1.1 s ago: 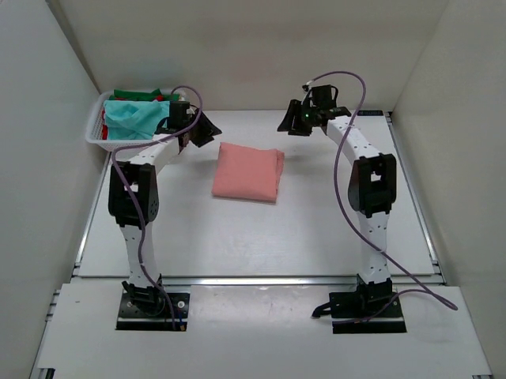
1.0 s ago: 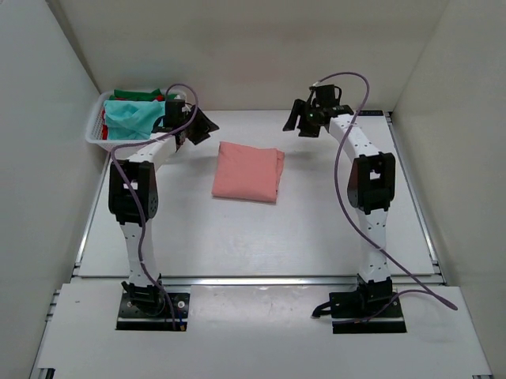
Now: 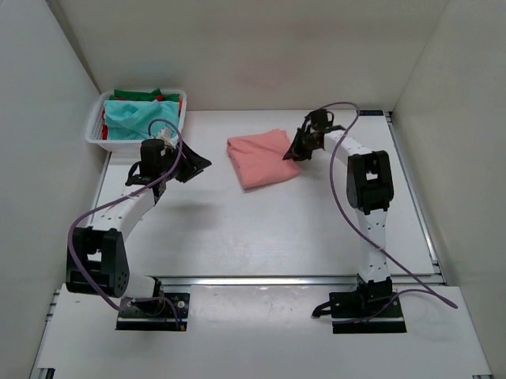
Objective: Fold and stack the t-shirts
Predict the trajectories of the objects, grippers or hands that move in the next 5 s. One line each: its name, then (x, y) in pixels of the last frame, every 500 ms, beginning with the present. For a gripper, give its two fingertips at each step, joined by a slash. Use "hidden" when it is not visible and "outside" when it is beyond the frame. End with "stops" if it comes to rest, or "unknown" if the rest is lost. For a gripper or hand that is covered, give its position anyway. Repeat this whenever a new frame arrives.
folded pink t-shirt: (262, 159) (350, 138) (364, 136) (367, 135) stops
robot's left gripper: (202, 170)/(210, 162) (208, 181)/(216, 175) (213, 192)/(222, 186) (215, 197)/(224, 191) (213, 195)/(223, 189) (212, 195)/(222, 189) (212, 195)/(222, 189) (213, 193)/(223, 187) (207, 190)/(218, 185) (207, 192)/(218, 186) (200, 194)/(223, 189)
robot's right gripper: (286, 158)/(286, 158) (371, 146)/(371, 146) (392, 143)/(392, 143) (393, 134)/(393, 133) (391, 139)/(391, 139) (391, 139)/(391, 139) (384, 139)/(403, 142) (378, 120)/(384, 120) (351, 149)/(358, 151) (353, 140)/(363, 142) (331, 153)/(356, 157)

